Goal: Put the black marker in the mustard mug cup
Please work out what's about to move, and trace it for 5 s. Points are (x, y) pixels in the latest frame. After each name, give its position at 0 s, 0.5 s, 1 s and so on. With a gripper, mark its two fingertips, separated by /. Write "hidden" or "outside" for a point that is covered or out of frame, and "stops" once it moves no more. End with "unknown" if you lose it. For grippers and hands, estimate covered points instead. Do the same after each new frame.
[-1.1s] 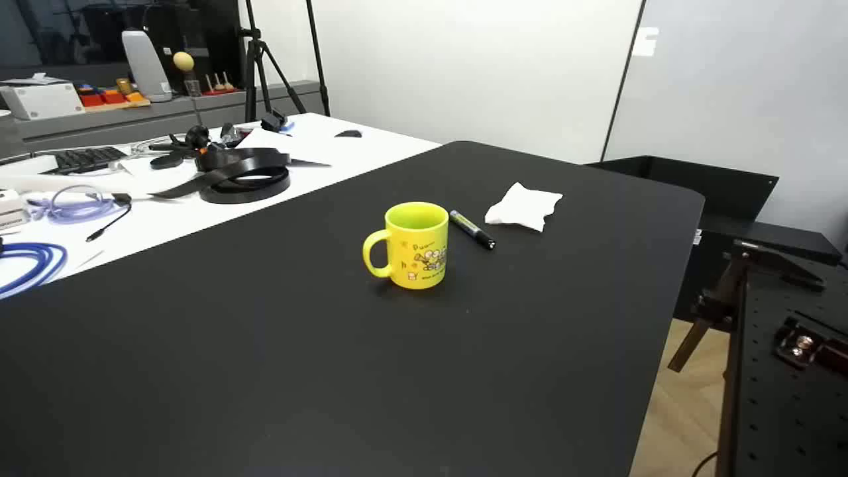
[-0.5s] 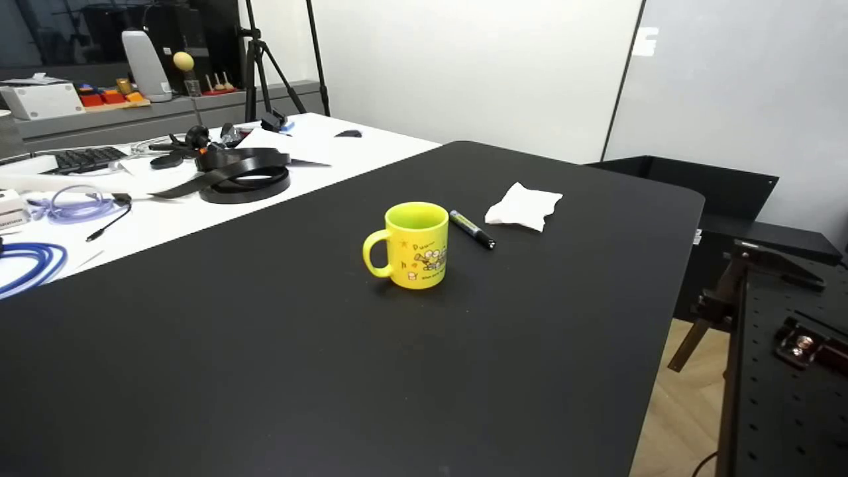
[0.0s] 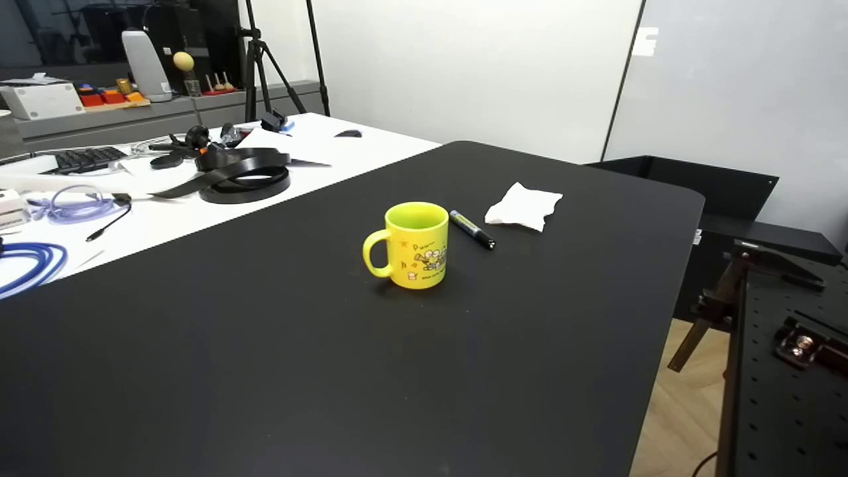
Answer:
gripper: outside outside/(526, 10) (571, 50)/(521, 65) (546, 69)/(499, 83) (524, 127)/(483, 145) (516, 141)/(475, 160) (496, 183)/(453, 200) (493, 203)/(449, 211) (504, 209)/(460, 217) (497, 219)/(458, 227) (486, 228)/(469, 232)

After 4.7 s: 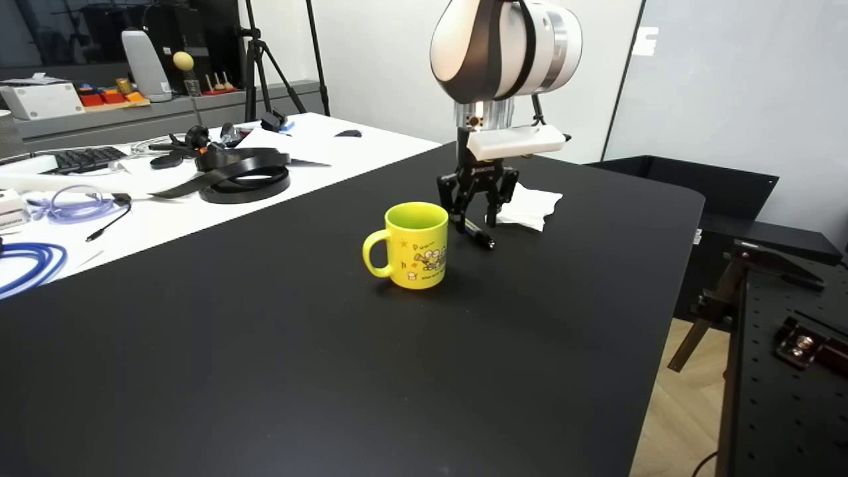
black marker: (472, 229) (465, 214) (459, 198) (455, 180) (450, 148) (455, 141) (452, 149) (443, 158) (433, 167) (439, 182) (425, 218)
gripper: (491, 224)/(462, 230) (482, 229)/(472, 231) (477, 219)/(467, 221) (463, 179)/(453, 182) (463, 152)/(450, 154) (462, 142)/(449, 142) (465, 150)/(451, 146) (446, 152)/(432, 147) (444, 170)/(429, 168) (450, 185)/(436, 183) (451, 196)/(432, 195)

